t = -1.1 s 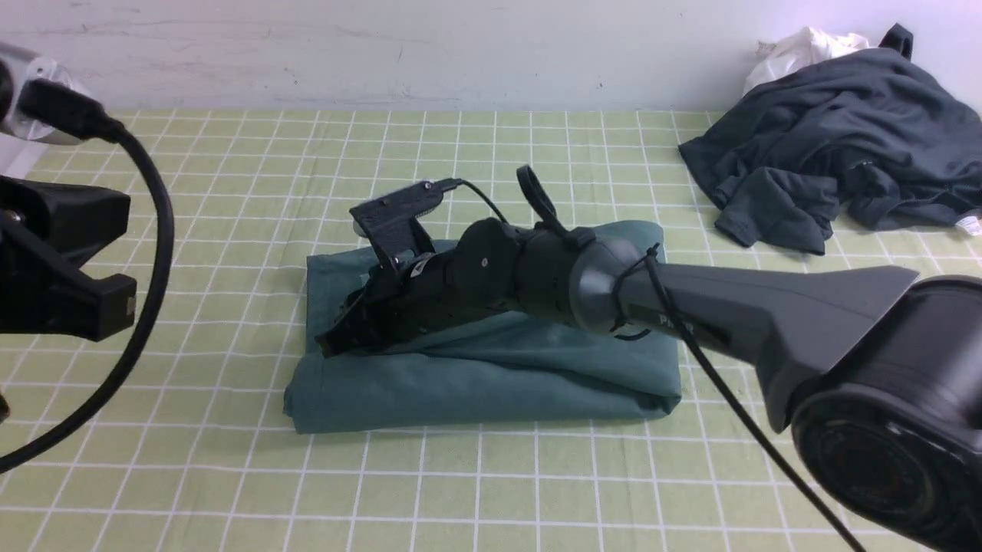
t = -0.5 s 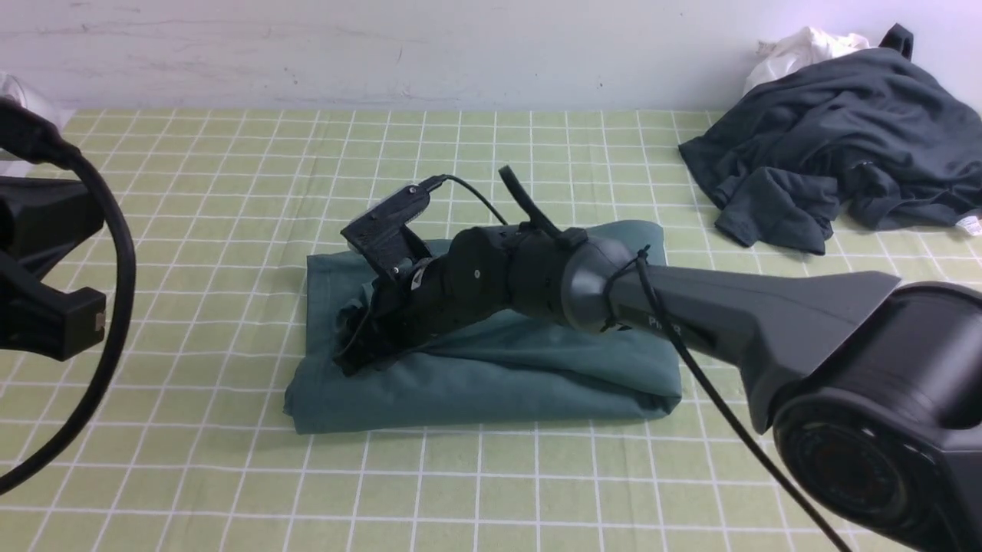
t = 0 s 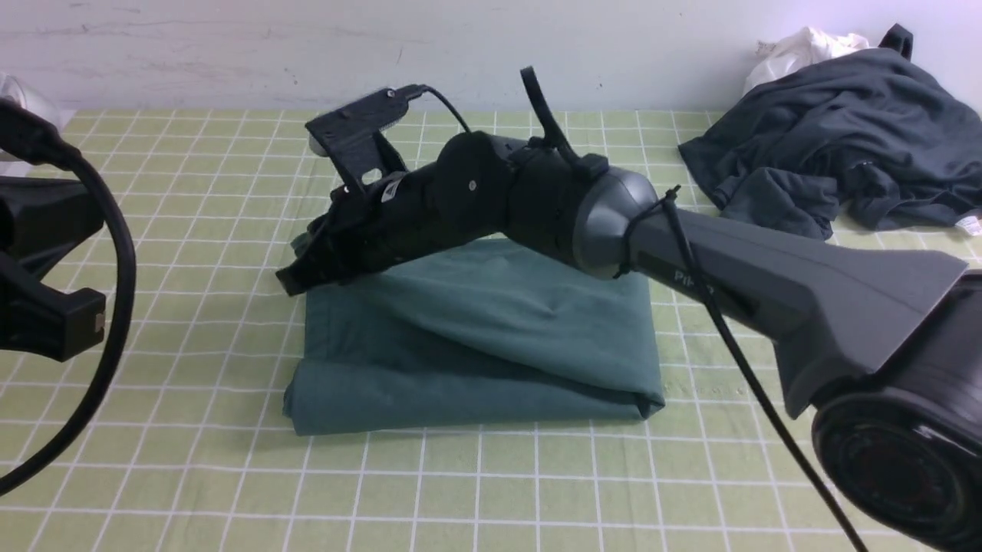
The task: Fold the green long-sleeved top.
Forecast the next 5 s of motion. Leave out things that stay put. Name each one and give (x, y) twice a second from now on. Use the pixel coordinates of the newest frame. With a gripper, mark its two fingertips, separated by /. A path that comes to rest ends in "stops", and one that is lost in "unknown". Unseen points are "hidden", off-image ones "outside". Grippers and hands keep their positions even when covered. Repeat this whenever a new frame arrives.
robot's left gripper: (94, 203)/(94, 203) (4, 176)/(4, 176) (69, 457)/(69, 457) (106, 494)/(106, 494) (109, 495)/(109, 495) (111, 496)/(111, 496) (111, 496)/(111, 496) (111, 496)/(111, 496) (91, 533)/(91, 533) outside outside
robot's right gripper: (300, 261)/(303, 259) (259, 303)/(286, 279) outside outside (950, 447)/(950, 447) outside outside stops

